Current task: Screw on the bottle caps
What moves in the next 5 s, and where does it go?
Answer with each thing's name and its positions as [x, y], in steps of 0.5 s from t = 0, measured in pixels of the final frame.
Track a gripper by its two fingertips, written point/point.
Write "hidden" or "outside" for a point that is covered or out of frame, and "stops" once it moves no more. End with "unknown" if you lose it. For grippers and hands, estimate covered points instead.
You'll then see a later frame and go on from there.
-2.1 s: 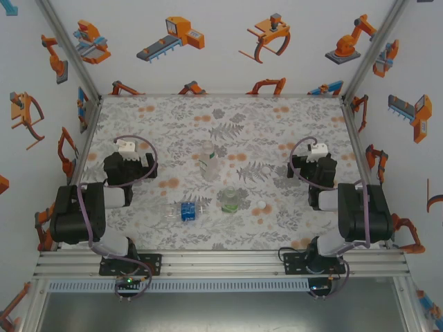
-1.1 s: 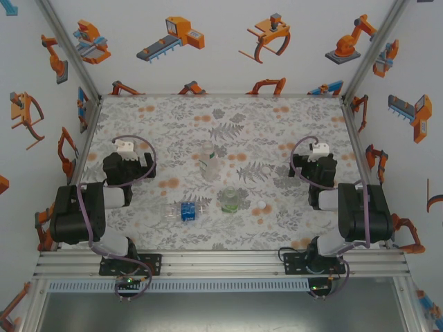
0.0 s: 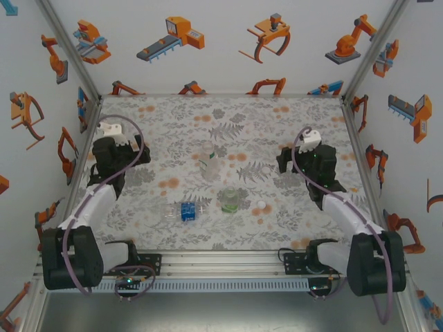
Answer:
clear bottle with green label: [230, 200] [230, 200] [230, 200] [230, 200] [230, 197] [228, 192] [223, 184] [222, 177] [223, 175] [224, 173] [217, 164]
robot's left gripper: [122, 143]/[146, 140] [124, 140]/[147, 138] [128, 148]/[151, 147] [130, 149]/[153, 149] [145, 149]/[165, 154] [177, 155]/[188, 176] [209, 161]/[211, 185] [227, 168]/[225, 192] [231, 172]/[229, 189] [232, 173]/[230, 188] [229, 168]/[229, 182]
robot's right gripper: [280, 148]/[300, 143] [248, 173]/[261, 159] [225, 193]/[233, 174] [219, 195]/[226, 177] [219, 195]/[224, 183] [219, 186]/[224, 173] [215, 181]/[219, 167] [214, 174]/[217, 160] [217, 169]/[221, 155] [219, 169]/[223, 154] [221, 170]/[229, 149]

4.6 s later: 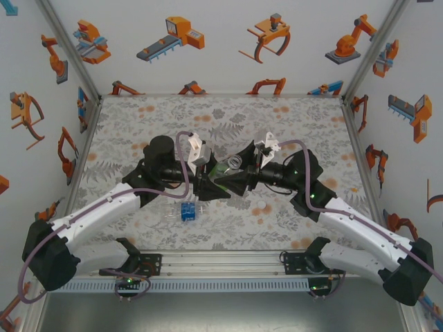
clear bottle with green label: [224, 172] [215, 162] [206, 162] [198, 165] [199, 167] stops
robot's left gripper: [233, 173]/[230, 187] [225, 163]/[226, 176] [204, 152]/[207, 164] [199, 162]/[201, 176] [203, 163]/[205, 177] stops
robot's right gripper: [219, 169]/[223, 154] [225, 169]/[234, 147] [239, 156]/[258, 143] [252, 173]/[269, 171] [263, 184]/[277, 186] [274, 188]/[287, 191] [277, 189]/[287, 191] [276, 192]/[287, 194] [276, 193]/[286, 194] [278, 195]/[286, 196] [275, 191]/[279, 192]

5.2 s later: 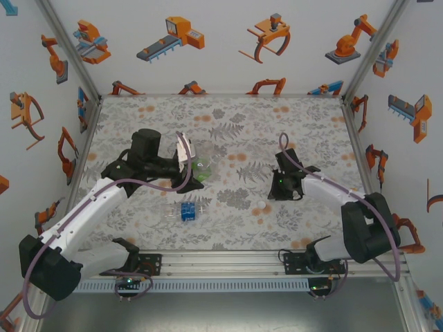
clear bottle with green label: [201, 168] [201, 168] [203, 169] [203, 169] [203, 169] [204, 169] [204, 169] [208, 176] [213, 184] [215, 188] [215, 190]
pale bottle cap: hidden hidden [249, 192] [249, 192] [249, 192] [249, 192] [249, 192] [246, 187] [243, 180] [240, 181] [235, 183]
robot's left gripper: [205, 166]/[208, 179] [205, 166]/[208, 179] [206, 166]/[208, 179] [206, 166]/[208, 179] [206, 166]/[208, 180] [206, 167]/[209, 180] [206, 167]/[208, 181] [209, 174]/[211, 188] [214, 182]/[214, 197] stops
robot's right gripper: [271, 187]/[275, 188] [251, 175]/[253, 177] [248, 179]/[253, 182] [253, 177]/[265, 180] [247, 179]/[258, 180] [245, 181]/[254, 181] [245, 182]/[253, 181] [243, 172]/[251, 170] [238, 172]/[242, 164] [233, 179]/[235, 169] [231, 183]/[232, 172]

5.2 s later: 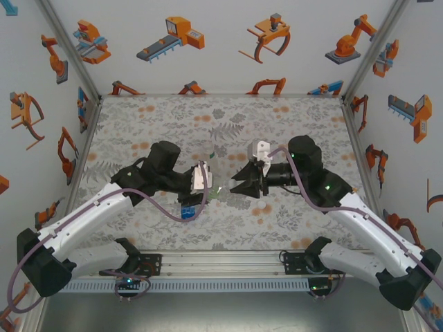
robot's right gripper: [229, 182]/[229, 172] [227, 183]/[227, 173] [227, 191]/[226, 179] [225, 181]/[226, 172] [229, 164]/[234, 168] [229, 153]/[239, 158] [232, 162]/[242, 151] [231, 189]/[232, 170] [230, 189]/[230, 174] [229, 186]/[230, 176] [230, 169]/[235, 165]

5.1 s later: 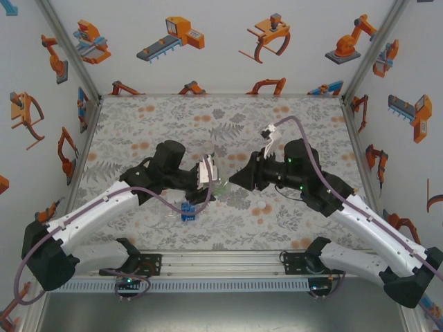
clear bottle with green label: [218, 187] [220, 180] [221, 187] [219, 193] [218, 195] [217, 194] [217, 184] [220, 179] [223, 177] [230, 173] [247, 159]
robot's left gripper: [222, 181]/[222, 195] [224, 174]/[226, 189] [225, 182]/[224, 197] [224, 190]/[222, 205] [224, 193]/[221, 207] [223, 191]/[221, 206] [222, 179]/[223, 193] [224, 174]/[226, 188] [223, 172]/[225, 186] [211, 155]/[221, 181] [169, 141]/[189, 158]
robot's right gripper: [233, 164]/[239, 162] [242, 156]/[248, 159] [235, 164]/[243, 153] [233, 190]/[234, 173] [231, 189]/[231, 177] [229, 180]/[231, 171] [236, 159]/[242, 160] [236, 154]/[244, 159] [236, 153]/[242, 156] [240, 150]/[248, 152] [251, 135]/[260, 136]

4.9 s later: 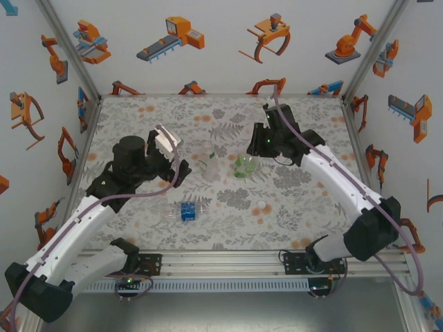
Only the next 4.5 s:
clear bottle with green label: [246, 163] [253, 144] [254, 142] [254, 140] stops
clear bottle with white label: [208, 163] [208, 163] [208, 163] [208, 163] [208, 163] [208, 163] [208, 163] [207, 163] [209, 162] [216, 168]
robot's left gripper: [175, 141]/[194, 161] [151, 142]/[175, 151] [151, 144]/[174, 153] [147, 144]/[171, 152] [147, 144]/[170, 152] [147, 144]/[171, 152] [147, 144]/[171, 153] [155, 145]/[176, 155] [173, 151]/[187, 167] [201, 161]/[206, 188]
robot's right gripper: [250, 139]/[259, 140] [250, 121]/[259, 121] [252, 115]/[261, 114] [251, 117]/[264, 115] [247, 117]/[260, 115] [215, 147]/[226, 138] [198, 146]/[208, 136] [198, 143]/[205, 137] [200, 144]/[205, 136] [212, 156]/[213, 144]

